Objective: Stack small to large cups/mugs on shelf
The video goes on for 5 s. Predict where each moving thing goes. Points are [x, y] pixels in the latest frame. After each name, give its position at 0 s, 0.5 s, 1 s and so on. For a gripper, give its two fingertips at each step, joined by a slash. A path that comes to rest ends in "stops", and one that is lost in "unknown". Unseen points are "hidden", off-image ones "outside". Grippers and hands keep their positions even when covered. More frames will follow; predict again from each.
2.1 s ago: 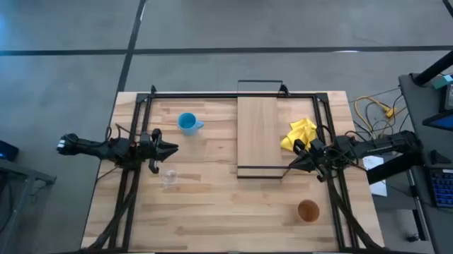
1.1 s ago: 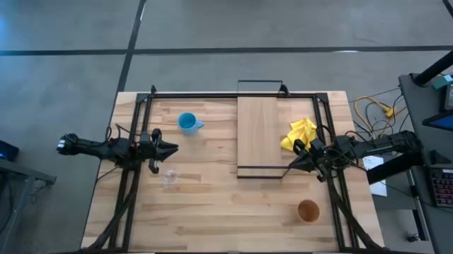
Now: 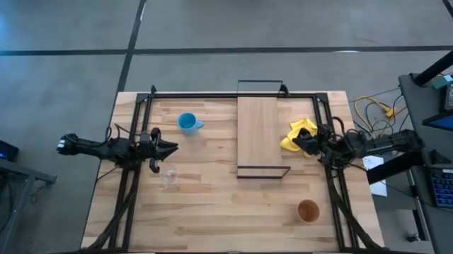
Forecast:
robot's left gripper: [179, 147]/[179, 149] [175, 142]/[175, 144] [170, 138]/[170, 141] [156, 150]/[156, 153] [157, 160]/[157, 163] [162, 166]/[163, 168] [163, 165]/[163, 170] [166, 161]/[167, 165] [163, 162]/[164, 167] [166, 163]/[167, 167] [168, 166]/[168, 166]
robot's right gripper: [294, 140]/[293, 139] [280, 137]/[279, 134] [271, 148]/[273, 143] [264, 153]/[266, 148] stops

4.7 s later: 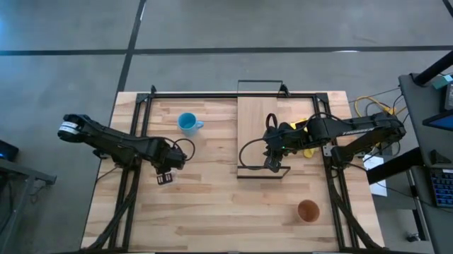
clear plastic cup: [168, 177] [175, 173] [188, 166] [209, 144] [239, 115] [253, 107] [251, 103] [252, 104] [256, 105] [258, 105] [260, 105]
robot's left gripper: [166, 163]/[167, 168] [168, 166]/[168, 166] [180, 162]/[180, 162] [208, 135]/[208, 135] [239, 100]/[239, 100] [249, 98]/[249, 98] [245, 94]/[245, 94] [243, 99]/[243, 99] [246, 103]/[246, 103] [248, 104]/[248, 104] [253, 103]/[253, 103]
robot's right gripper: [264, 154]/[266, 149] [264, 154]/[266, 149] [264, 154]/[266, 149] [263, 152]/[266, 147] [270, 129]/[273, 125] [281, 119]/[284, 116] [282, 118]/[285, 115] [281, 118]/[285, 115] [268, 121]/[272, 118] [264, 124]/[267, 121] [264, 118]/[267, 115]

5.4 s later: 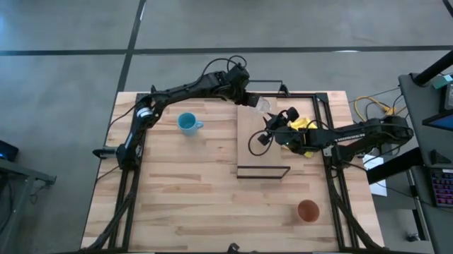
clear plastic cup: [262, 105] [263, 105] [263, 105] [263, 105] [263, 106] [268, 118] [266, 115] [264, 114] [259, 112] [258, 110] [258, 107]
robot's left gripper: [253, 103]/[253, 103] [252, 101]/[252, 101] [253, 102]/[253, 102] [254, 101]/[254, 101] [255, 100]/[255, 100] [255, 92]/[257, 93] [258, 89]/[260, 90] [261, 84]/[264, 86] stops

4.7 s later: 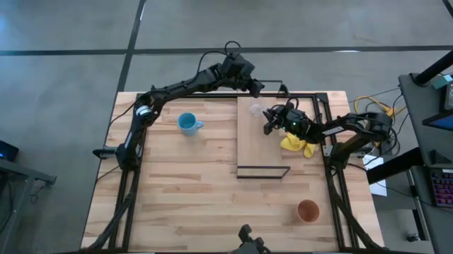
robot's left gripper: [261, 83]/[263, 84] [261, 82]/[263, 84] [246, 86]/[248, 89] [213, 107]/[215, 109] [196, 118]/[196, 120] [190, 124]/[191, 126] [193, 122]/[194, 124] [193, 123]/[195, 125] [194, 125]/[195, 127] stops
robot's right gripper: [263, 112]/[265, 110] [266, 106]/[268, 105] [276, 113]/[277, 112] [285, 118]/[286, 117] [284, 128]/[284, 127] stops

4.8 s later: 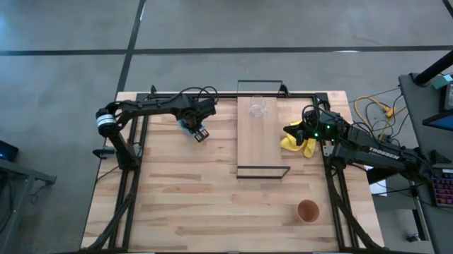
blue mug: [190, 125] [194, 125] [223, 121] [236, 117] [251, 121] [253, 125] [253, 129] [254, 131] [258, 131] stops
robot's left gripper: [195, 127]/[195, 127] [199, 127]/[199, 127] [223, 122]/[223, 122] [234, 120]/[234, 120] [252, 123]/[252, 123] [251, 130]/[251, 130] [252, 131]/[252, 131] [252, 132]/[252, 133] [256, 131]/[257, 132] [257, 132]/[258, 133] [257, 126]/[258, 128]

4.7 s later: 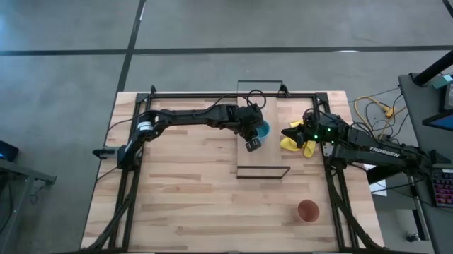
robot's left gripper: [257, 133]/[257, 134] [255, 127]/[256, 128] [245, 130]/[245, 130] [246, 135]/[246, 135] [253, 138]/[253, 138] [258, 137]/[258, 137] [254, 138]/[254, 138] [255, 145]/[255, 145] [259, 139]/[259, 139] [261, 136]/[261, 136] [266, 127]/[266, 127]
robot's right gripper: [281, 132]/[282, 131] [278, 131]/[279, 131] [274, 130]/[274, 130] [273, 131]/[273, 131] [272, 129]/[272, 129] [266, 127]/[266, 127] [271, 122]/[271, 122] [272, 125]/[272, 125] [271, 126]/[271, 126] [269, 132]/[269, 132] [266, 143]/[266, 143]

